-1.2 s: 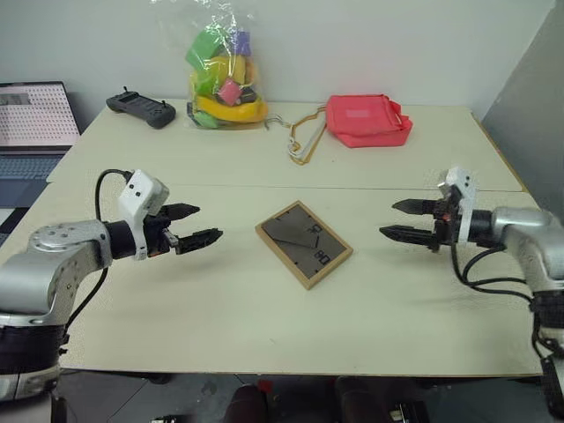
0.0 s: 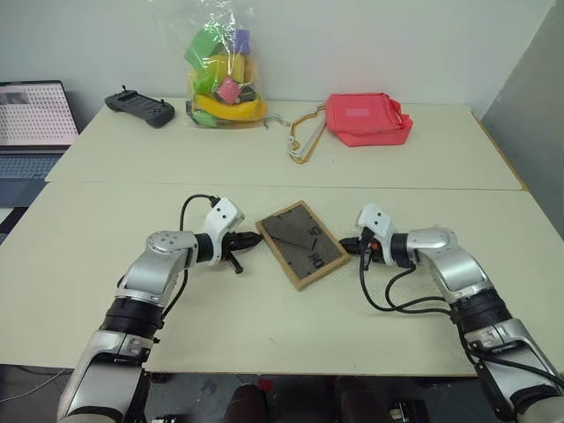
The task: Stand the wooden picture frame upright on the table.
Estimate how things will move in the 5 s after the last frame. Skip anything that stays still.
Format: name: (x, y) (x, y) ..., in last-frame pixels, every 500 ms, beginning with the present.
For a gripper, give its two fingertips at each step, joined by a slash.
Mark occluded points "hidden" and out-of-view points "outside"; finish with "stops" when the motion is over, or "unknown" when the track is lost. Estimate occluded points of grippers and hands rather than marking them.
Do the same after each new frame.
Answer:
wooden picture frame: (302, 245) (298, 246) (296, 246) (288, 246) (286, 241) (290, 232) (289, 217) (281, 206) (273, 195) (285, 204) (292, 209)
left gripper: (261, 236)/(263, 239) (256, 240)/(257, 242) (249, 253)/(244, 260) (265, 263)/(254, 273) (277, 262)/(264, 274) (282, 256)/(271, 267) (284, 244)/(275, 254) (279, 239)/(273, 247) (275, 234)/(271, 239) (279, 237)/(272, 245) (285, 240)/(275, 252)
right gripper: (339, 241)/(338, 243) (346, 241)/(344, 244) (343, 235)/(341, 238) (323, 247)/(321, 249) (316, 251)/(314, 254) (319, 249)/(318, 252) (325, 231)/(319, 241) (308, 205)/(296, 226) (291, 179)/(272, 210) (316, 184)/(307, 219) (326, 175)/(326, 214)

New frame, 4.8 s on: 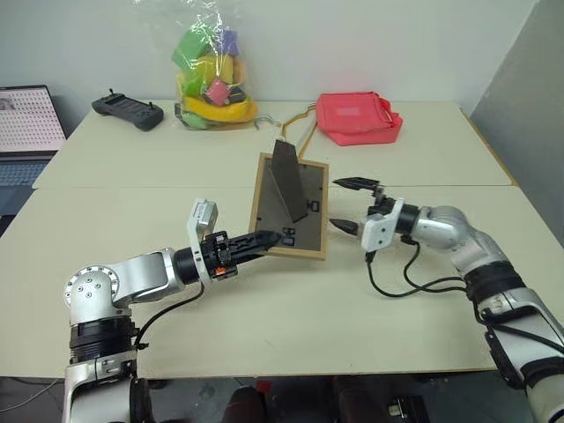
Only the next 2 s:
wooden picture frame: (290, 206) (296, 213) (299, 211) (307, 198) (295, 188)
left gripper: (282, 236)/(272, 249) (289, 246)/(280, 258) (290, 246)/(281, 258) (233, 195)/(234, 210) (227, 216)/(261, 230)
right gripper: (332, 182)/(329, 219) (316, 166)/(323, 205) (310, 183)/(321, 202) (325, 189)/(327, 207) (308, 210)/(298, 219)

